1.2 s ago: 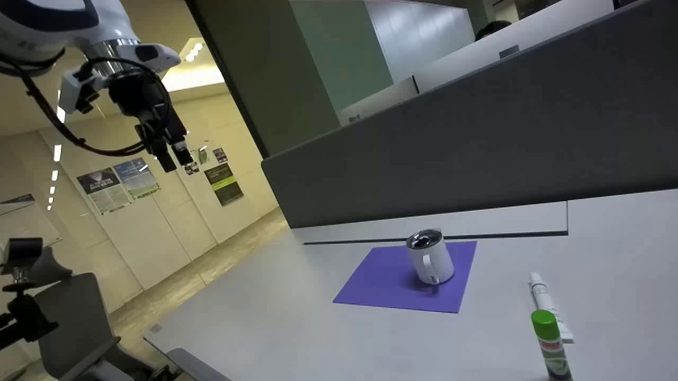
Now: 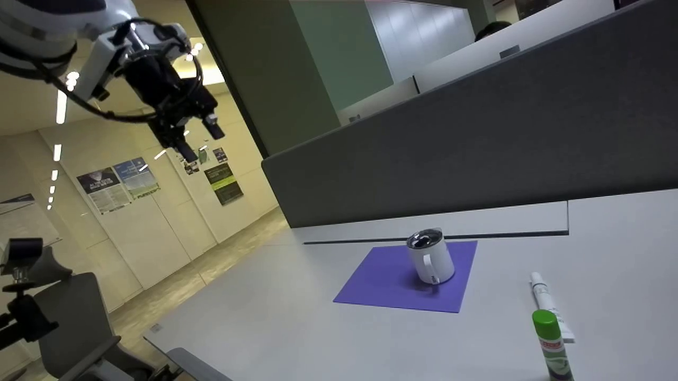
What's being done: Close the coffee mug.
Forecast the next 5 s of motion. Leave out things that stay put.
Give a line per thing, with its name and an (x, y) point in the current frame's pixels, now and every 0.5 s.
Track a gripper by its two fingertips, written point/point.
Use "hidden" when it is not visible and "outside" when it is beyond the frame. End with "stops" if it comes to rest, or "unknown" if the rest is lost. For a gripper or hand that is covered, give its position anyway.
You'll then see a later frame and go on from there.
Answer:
black two-finger gripper: (193, 160)/(220, 138) (260, 117)/(298, 81) (302, 91)/(347, 46) (308, 89)/(352, 45) (337, 109)/(379, 72) (382, 165)/(416, 142) (416, 205)/(432, 195) (425, 218)/(433, 213) (424, 223)/(431, 220) (424, 228)/(429, 226) (426, 232)/(431, 230)

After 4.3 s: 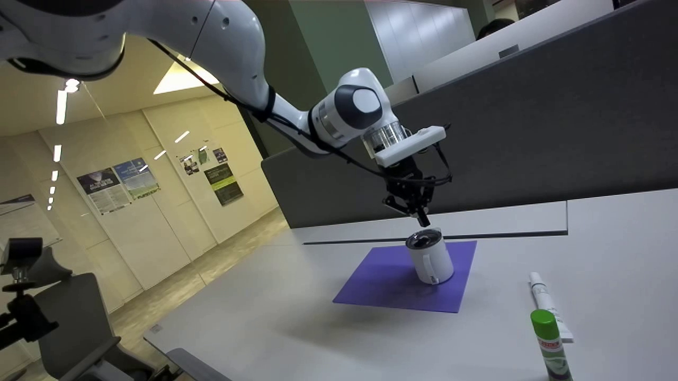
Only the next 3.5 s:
black two-finger gripper: (424, 226)/(429, 224) (425, 230)/(430, 228) (426, 234)/(431, 232) (423, 237)/(427, 236) (420, 240)/(424, 239) (419, 236)/(425, 234) (409, 218)/(427, 211) (391, 210)/(426, 197)

